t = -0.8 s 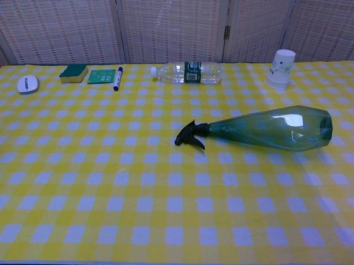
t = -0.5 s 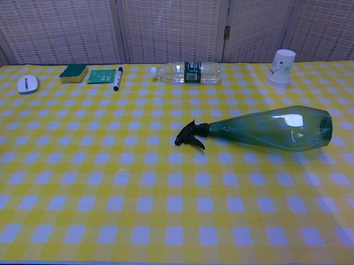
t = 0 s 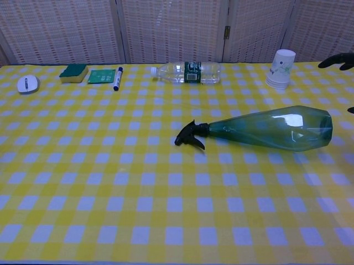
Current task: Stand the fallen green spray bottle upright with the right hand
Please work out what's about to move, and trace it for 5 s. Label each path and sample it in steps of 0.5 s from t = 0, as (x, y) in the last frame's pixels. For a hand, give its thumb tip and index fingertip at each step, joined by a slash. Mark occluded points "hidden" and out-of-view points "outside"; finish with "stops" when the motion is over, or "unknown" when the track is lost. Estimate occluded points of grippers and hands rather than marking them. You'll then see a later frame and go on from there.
green spray bottle: (263, 130) (263, 130) (263, 130) (263, 130) (251, 107) (251, 77) (273, 65) (289, 82) (290, 83) (302, 86) (302, 86)
right robot hand: (348, 110)/(319, 66) (258, 127)/(234, 93) (243, 137)/(224, 106) (242, 141)/(221, 110) (229, 110)/(217, 84) (237, 65)/(237, 42) (275, 43)/(282, 19) (297, 65)/(304, 43) (299, 68)/(318, 30) (305, 73)/(332, 32) (317, 74)/(342, 32)

